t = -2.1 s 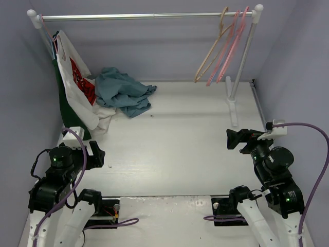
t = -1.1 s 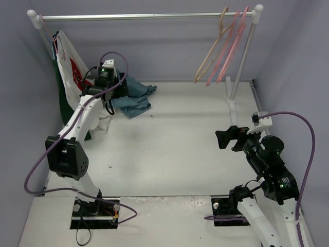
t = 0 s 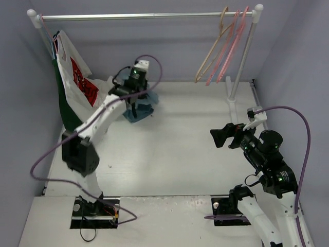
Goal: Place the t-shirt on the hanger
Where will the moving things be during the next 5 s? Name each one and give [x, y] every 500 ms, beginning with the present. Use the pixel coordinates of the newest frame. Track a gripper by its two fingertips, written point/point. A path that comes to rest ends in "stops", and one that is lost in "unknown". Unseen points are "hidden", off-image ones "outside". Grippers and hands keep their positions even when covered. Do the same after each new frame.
blue t-shirt: [136, 98] [189, 151] [193, 159] [194, 159] [179, 160] [173, 161] [172, 161] [170, 140] [165, 96] [150, 96] [162, 125]
beige hanger: [214, 49] [214, 49] [214, 49] [214, 49] [214, 49] [215, 49] [215, 49] [218, 48] [223, 47] stops
robot's left gripper: [142, 93]/[143, 93] [140, 131]/[153, 134] [166, 135]/[177, 138] [177, 140]/[178, 140] [136, 145]/[138, 145] [115, 149]/[127, 145] [126, 138]/[137, 135] [135, 136]/[136, 136] [132, 75]/[134, 75] [116, 110]/[121, 110] [114, 142]/[124, 139]
robot's right gripper: [211, 130]/[230, 126] [208, 129]/[225, 125] [205, 133]/[219, 135] [204, 137]/[217, 141] [193, 140]/[206, 141] [180, 142]/[191, 139] [169, 143]/[182, 137] [175, 140]/[177, 139] [174, 84]/[176, 83] [180, 107]/[182, 105] [174, 137]/[181, 131]

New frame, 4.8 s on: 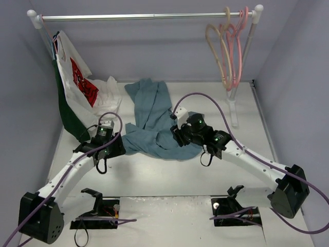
beige hanger: [223, 50] [223, 50] [223, 50] [223, 50] [223, 50] [223, 50] [222, 50] [220, 49] [218, 49] [219, 46] [217, 57]
robot's left gripper: [115, 152]/[125, 150] [120, 143]/[130, 140] [114, 129]/[129, 129] [110, 140]/[127, 141] [112, 141]/[128, 142] [112, 141]/[128, 143] stops
robot's right gripper: [174, 137]/[180, 131] [175, 138]/[183, 133] [177, 84]/[195, 77] [203, 55]/[223, 51] [214, 59]/[230, 56] [214, 58]/[230, 56] [216, 56]/[232, 54] [219, 58]/[231, 57] [217, 60]/[226, 59] [220, 57]/[223, 57] [225, 59]/[228, 59]

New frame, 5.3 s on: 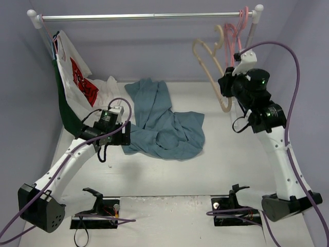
blue t-shirt: [162, 125] [162, 125] [162, 125] [162, 125] [160, 123] [156, 122] [155, 122] [155, 122] [155, 121] [153, 120] [151, 122]
beige hanger: [215, 69] [204, 102] [207, 107] [205, 111] [197, 118] [184, 132] [179, 136] [174, 137] [167, 136] [165, 136] [161, 137]
robot's left gripper: [114, 140]/[130, 141] [137, 144]/[148, 146] [143, 142]/[153, 143] [146, 141]/[147, 141] [136, 129]/[137, 130] [129, 118]/[131, 118] [131, 121]/[133, 121] [132, 118]/[133, 118] [134, 117]/[135, 117] [133, 112]/[134, 113] [134, 113]/[135, 114]
robot's right gripper: [219, 80]/[222, 80] [210, 112]/[212, 112] [213, 116]/[216, 116] [212, 120]/[215, 119] [206, 126]/[209, 125] [195, 140]/[197, 138] [192, 143]/[194, 141] [187, 146]/[189, 144] [182, 146]/[183, 144] [178, 149]/[179, 147] [176, 150]/[177, 147]

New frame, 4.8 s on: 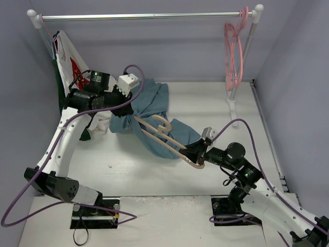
blue t-shirt: [152, 120] [149, 123] [151, 125] [148, 124] [147, 125] [145, 127] [144, 129] [144, 130] [143, 132] [141, 137] [140, 139]
beige hanger: [164, 137] [156, 135] [157, 129] [157, 128] [157, 130] [155, 133] [155, 136] [156, 136] [156, 134] [151, 128] [145, 128]
robot's left gripper: [132, 111]/[133, 112] [137, 117]/[138, 118] [150, 117]/[151, 118] [140, 105]/[150, 117] [132, 105]/[141, 118] [137, 115]/[143, 127] [140, 126]/[142, 132] [140, 128]/[141, 134] [141, 133]/[141, 135] [139, 131]/[140, 134] [133, 130]/[135, 132]
robot's right gripper: [179, 150]/[180, 148] [172, 146]/[173, 144] [173, 139]/[174, 136] [174, 137]/[175, 134] [173, 140]/[174, 137] [172, 141]/[173, 138] [172, 142]/[173, 139] [174, 140]/[174, 138] [175, 138]/[175, 136] [176, 128]/[180, 118] [181, 114]/[189, 109]

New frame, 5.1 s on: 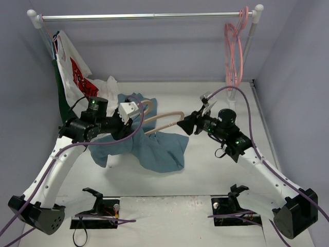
blue t-shirt: [139, 139] [137, 143] [138, 145] [135, 145] [134, 128] [141, 143] [142, 145] [142, 145] [142, 145] [144, 147] [145, 147]
beige hanger: [143, 128] [138, 134] [136, 139] [134, 134] [130, 104] [140, 140] [140, 141] [138, 139] [138, 139] [143, 144] [146, 146]
robot's left gripper: [132, 131]/[134, 133] [129, 140]/[131, 142] [129, 146]/[131, 148] [128, 144]/[130, 145] [124, 105]/[127, 106] [136, 150]/[138, 151] [133, 149]/[136, 150] [132, 148]/[135, 149] [132, 148]/[135, 149] [137, 152]/[139, 153] [139, 154]/[141, 155]
robot's right gripper: [178, 122]/[184, 118] [165, 147]/[174, 144] [157, 156]/[166, 153] [159, 155]/[160, 154] [161, 109]/[163, 108] [171, 140]/[179, 135] [159, 141]/[168, 139] [158, 140]/[168, 140] [164, 141]/[166, 141] [179, 128]/[181, 128] [184, 125]/[186, 125]

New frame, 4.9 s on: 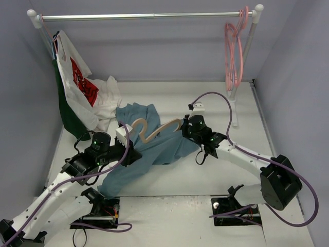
blue t-shirt: [145, 147] [146, 147] [145, 141] [152, 131] [149, 135] [149, 138] [153, 139] stops
beige hanger: [145, 146] [147, 146] [152, 132] [156, 117] [154, 121] [154, 126] [156, 127] [157, 128] stops
robot's left gripper: [139, 154]/[141, 155] [141, 155]/[142, 157] [145, 142]/[147, 144] [150, 122]/[152, 124] [145, 121]/[147, 123] [148, 132]/[150, 134] [151, 131]/[152, 133] stops
robot's right gripper: [183, 127]/[185, 126] [185, 122]/[187, 122] [184, 106]/[186, 105] [180, 89]/[182, 87] [169, 97]/[171, 96] [167, 101]/[171, 98] [165, 106]/[173, 98] [174, 100]/[180, 95] [172, 109]/[177, 103] [175, 107]/[177, 106] [169, 114]/[171, 110]

